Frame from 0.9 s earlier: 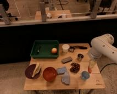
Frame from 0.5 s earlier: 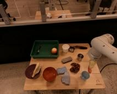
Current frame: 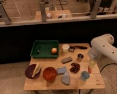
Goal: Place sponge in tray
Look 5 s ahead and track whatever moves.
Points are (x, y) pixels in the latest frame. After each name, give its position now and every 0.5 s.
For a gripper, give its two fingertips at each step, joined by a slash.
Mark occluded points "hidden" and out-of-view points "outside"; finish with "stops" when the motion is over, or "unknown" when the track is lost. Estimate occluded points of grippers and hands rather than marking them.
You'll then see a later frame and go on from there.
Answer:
robot's right gripper: (90, 67)/(87, 54) (90, 67)/(87, 54) (90, 67)/(87, 54) (89, 70)/(84, 56) (83, 75)/(77, 61) (80, 74)/(75, 60) (67, 69)/(64, 56) (64, 70)/(63, 58) (64, 72)/(62, 60) (63, 75)/(61, 64) (62, 74)/(61, 67)

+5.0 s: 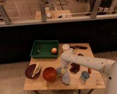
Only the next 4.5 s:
blue sponge: (62, 71) (61, 71) (62, 64) (62, 62) (61, 60) (58, 55) (55, 49) (50, 46) (44, 45) (39, 45)
robot's right gripper: (62, 74)/(61, 67) (61, 70)/(61, 70) (62, 63)/(61, 63) (61, 61)/(61, 60) (61, 60)/(61, 60) (59, 54)/(59, 53) (55, 47)/(55, 47) (51, 44)/(51, 44) (44, 44)/(44, 43) (39, 48)/(38, 41)

